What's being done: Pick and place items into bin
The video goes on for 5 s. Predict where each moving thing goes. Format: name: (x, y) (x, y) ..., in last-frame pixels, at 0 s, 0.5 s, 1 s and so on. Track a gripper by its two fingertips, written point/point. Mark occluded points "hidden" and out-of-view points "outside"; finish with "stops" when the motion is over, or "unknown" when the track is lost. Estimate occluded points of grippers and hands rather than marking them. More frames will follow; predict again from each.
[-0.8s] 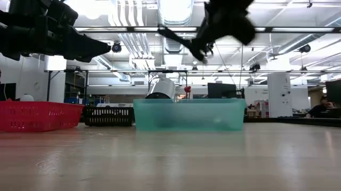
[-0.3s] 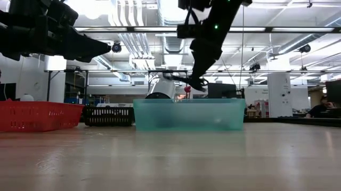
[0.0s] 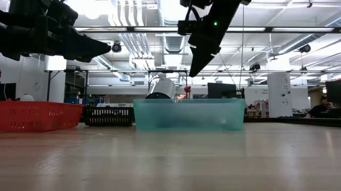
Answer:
robot's left gripper: (111, 48)/(108, 46) (111, 48)/(108, 46) (111, 48)/(108, 46) (111, 48)/(108, 45) (113, 46)/(110, 43) (98, 59)/(95, 56) (89, 58)/(87, 56) (89, 62)/(86, 59) (88, 61)/(85, 58) (89, 59)/(85, 56) (89, 58)/(86, 55)
robot's right gripper: (192, 77)/(194, 76) (212, 57)/(211, 58) (250, 41)/(250, 41) (267, 31)/(267, 31) (267, 48)/(267, 48) (267, 55)/(267, 55) stops

